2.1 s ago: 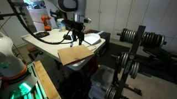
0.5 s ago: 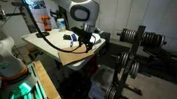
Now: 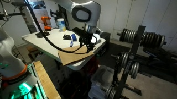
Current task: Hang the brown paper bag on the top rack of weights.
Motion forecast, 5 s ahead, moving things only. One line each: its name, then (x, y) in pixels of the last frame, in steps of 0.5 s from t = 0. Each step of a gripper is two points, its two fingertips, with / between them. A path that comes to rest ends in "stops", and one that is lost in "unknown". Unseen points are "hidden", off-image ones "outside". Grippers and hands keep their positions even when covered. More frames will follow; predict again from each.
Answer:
brown paper bag: (75, 54) (75, 54) (75, 54) (75, 54) (75, 54) (75, 54) (75, 54) (76, 54) (80, 54) (84, 53) (89, 50)
gripper: (87, 53)/(81, 48) (88, 55)/(82, 50) (90, 57)/(85, 51) (90, 59)/(85, 52) (91, 59)/(86, 52) (90, 58)/(85, 52) (89, 58)/(86, 54) (89, 57)/(89, 56) (92, 56)/(91, 55) (98, 49)/(98, 49) (102, 43)/(101, 43)

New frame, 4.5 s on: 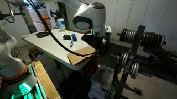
brown paper bag: (84, 54) (88, 50) (93, 47) (96, 45) (98, 44) (100, 43) (99, 42) (101, 47) (101, 48) (103, 48) (107, 48)
gripper: (98, 50)/(98, 50) (102, 43)/(101, 43) (104, 37)/(103, 37) (105, 32)/(104, 32) (105, 29)/(105, 29) (106, 25)/(105, 25) (106, 25)/(106, 25) (106, 31)/(106, 31) (106, 33)/(106, 33) (109, 32)/(108, 32) (112, 33)/(112, 33)

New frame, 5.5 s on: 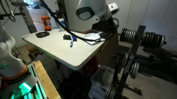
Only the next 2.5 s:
brown paper bag: (110, 48) (113, 52) (117, 56) (119, 58) stops
gripper: (114, 33)/(114, 33) (116, 37)/(115, 37) (117, 43)/(113, 41) (115, 43)/(106, 40) (105, 41)/(99, 37) (95, 43)/(93, 40)

